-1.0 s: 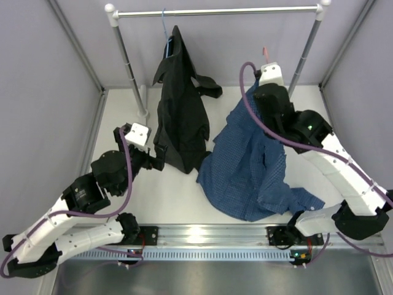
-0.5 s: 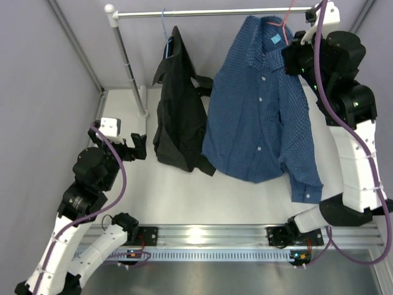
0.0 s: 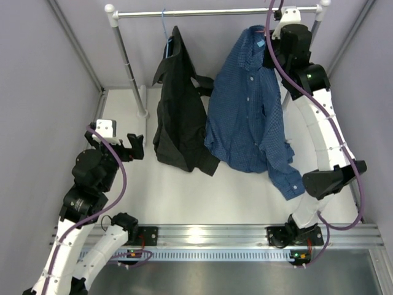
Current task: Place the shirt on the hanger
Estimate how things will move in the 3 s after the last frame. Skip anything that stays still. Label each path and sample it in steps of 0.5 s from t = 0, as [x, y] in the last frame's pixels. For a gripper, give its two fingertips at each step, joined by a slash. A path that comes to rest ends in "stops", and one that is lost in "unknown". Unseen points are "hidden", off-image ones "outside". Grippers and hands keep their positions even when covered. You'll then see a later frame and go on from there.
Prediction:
pink hanger: [268, 38] [266, 42] [273, 42] stops
robot's left gripper: [116, 134]/[142, 135] [104, 134]/[129, 129] [103, 135]/[127, 129] [102, 136]/[125, 129] [100, 140]/[123, 132] [102, 156]/[126, 149] [104, 158]/[128, 153]
robot's right gripper: [265, 52]/[267, 52] [265, 61]/[266, 61] [271, 58]/[272, 58] [267, 56]/[276, 57] [277, 73]/[308, 74] [307, 142]/[339, 144] [302, 152]/[333, 153]

